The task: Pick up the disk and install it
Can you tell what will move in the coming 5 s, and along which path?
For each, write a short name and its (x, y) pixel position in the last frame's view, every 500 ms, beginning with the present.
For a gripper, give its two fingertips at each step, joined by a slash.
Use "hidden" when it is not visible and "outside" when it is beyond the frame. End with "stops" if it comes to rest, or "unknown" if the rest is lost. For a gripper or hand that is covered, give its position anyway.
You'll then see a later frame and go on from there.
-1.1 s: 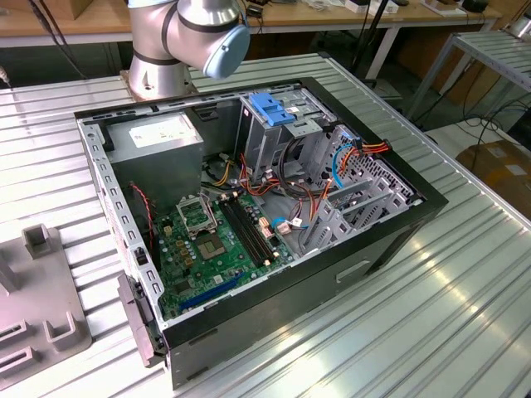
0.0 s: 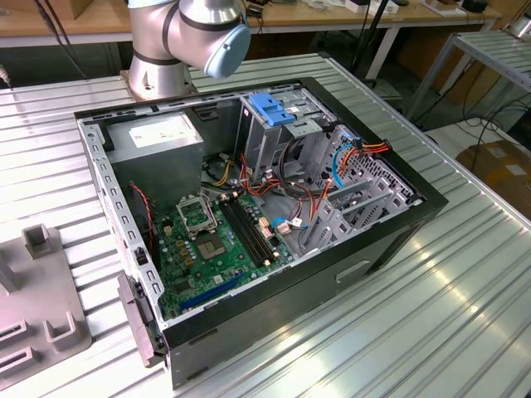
hard disk in blue caddy: hidden hidden hidden hidden hidden (20, 53) (45, 53) (71, 52) (91, 51) (107, 51) (123, 50)
gripper: outside outside outside outside outside outside outside (28, 22)/(34, 37) (50, 23)/(57, 38) (77, 24)/(84, 38) (94, 25)/(102, 39)

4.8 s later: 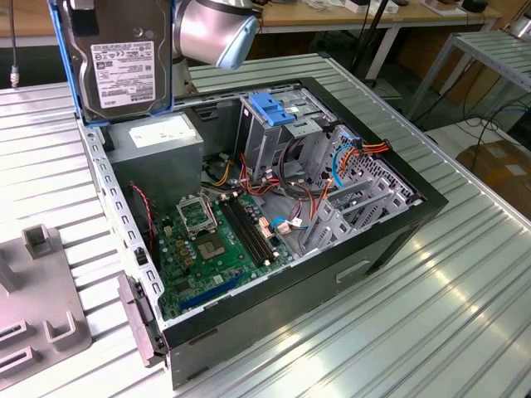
hard disk in blue caddy: (117, 51) (133, 50) (149, 49) (155, 49) (157, 51) (163, 58) (173, 69) (190, 70) (207, 72) stops
gripper: (87, 25)/(95, 39) (107, 25)/(116, 39) (123, 25)/(132, 39) (128, 26)/(137, 39) (128, 26)/(137, 39) (135, 36)/(144, 50) (147, 45)/(157, 60) (172, 51)/(182, 64) (183, 52)/(193, 66) stops

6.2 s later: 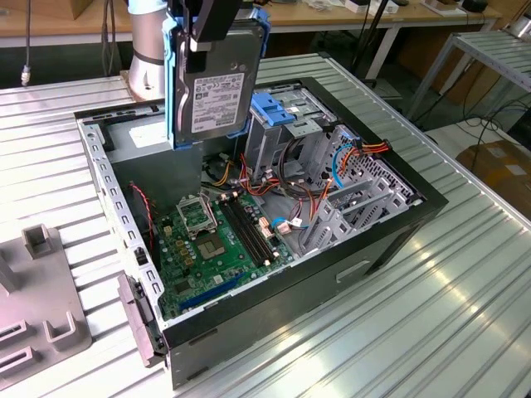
hard disk in blue caddy: (213, 78) (229, 84) (244, 90) (259, 96) (273, 104) (284, 116) (296, 127) (307, 135) (318, 133) (322, 138) (332, 140)
gripper: (188, 59)/(199, 73) (197, 70)/(208, 84) (213, 77)/(225, 92) (238, 78)/(251, 92) (252, 85)/(265, 100) (262, 97)/(276, 112) (278, 113)/(293, 130) (290, 115)/(305, 131) (299, 113)/(314, 129) (305, 119)/(320, 135) (316, 123)/(331, 139)

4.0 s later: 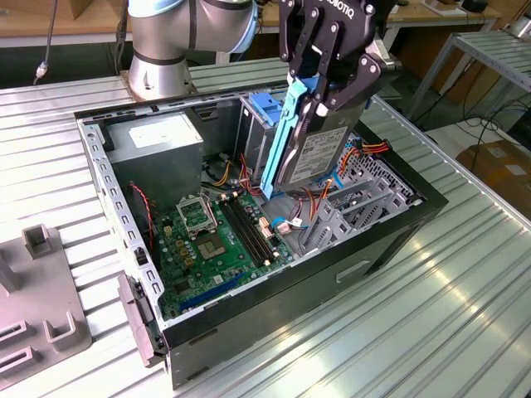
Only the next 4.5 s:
hard disk in blue caddy: (318, 133) (322, 138) (332, 140) (346, 140) (356, 138) (366, 135) (374, 135) (378, 138) (383, 141) (387, 145)
gripper: (299, 113)/(314, 129) (305, 119)/(320, 135) (316, 123)/(331, 139) (332, 120)/(347, 136) (346, 117)/(362, 131) (351, 115)/(367, 130) (361, 114)/(377, 128) (369, 116)/(385, 131) (376, 122)/(392, 137) (377, 127)/(392, 141)

